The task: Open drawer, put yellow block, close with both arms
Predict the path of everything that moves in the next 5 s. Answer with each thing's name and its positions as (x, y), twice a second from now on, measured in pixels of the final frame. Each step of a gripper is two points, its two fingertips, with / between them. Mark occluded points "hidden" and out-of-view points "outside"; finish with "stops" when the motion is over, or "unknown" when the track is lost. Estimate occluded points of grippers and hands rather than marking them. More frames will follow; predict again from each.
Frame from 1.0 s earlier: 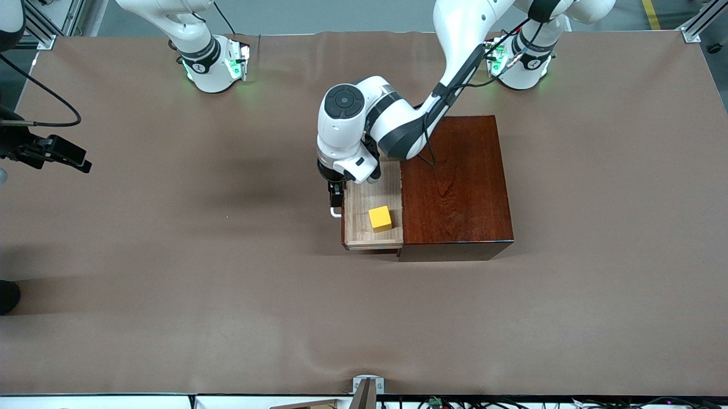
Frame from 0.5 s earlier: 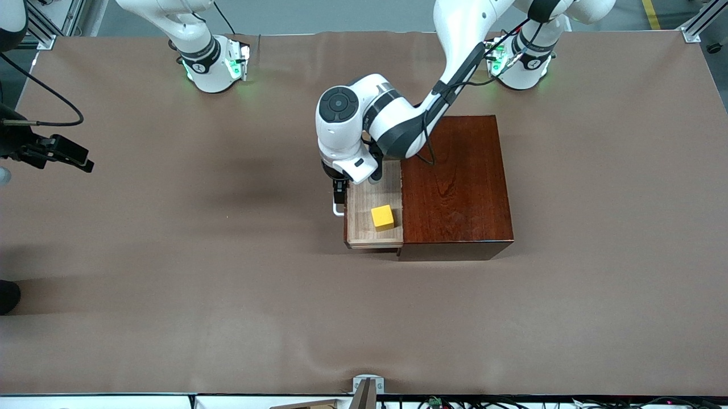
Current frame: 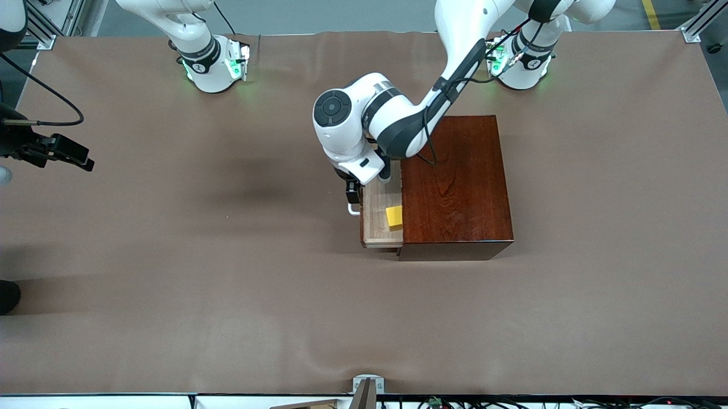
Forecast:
wooden drawer with white handle: (408, 186) (445, 185) stops
robot's left gripper: (357, 198)/(357, 167) (393, 201)/(391, 170) (400, 202)/(397, 171) (409, 209)/(409, 176) (482, 230)/(479, 191) (484, 230)/(483, 192) (554, 243)/(554, 201) (622, 235)/(633, 194) (641, 198)/(673, 172) (652, 166)/(695, 156) (631, 154)/(681, 154)

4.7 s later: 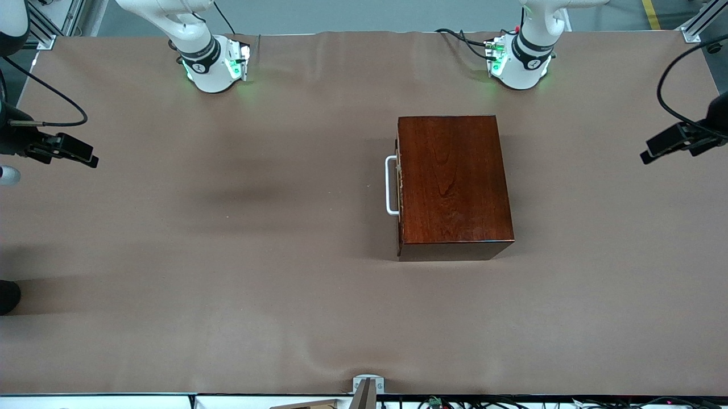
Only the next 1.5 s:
robot's left gripper: (645, 160)/(689, 153) (628, 150)/(678, 151) (619, 151)/(667, 152) (621, 141)/(670, 142)

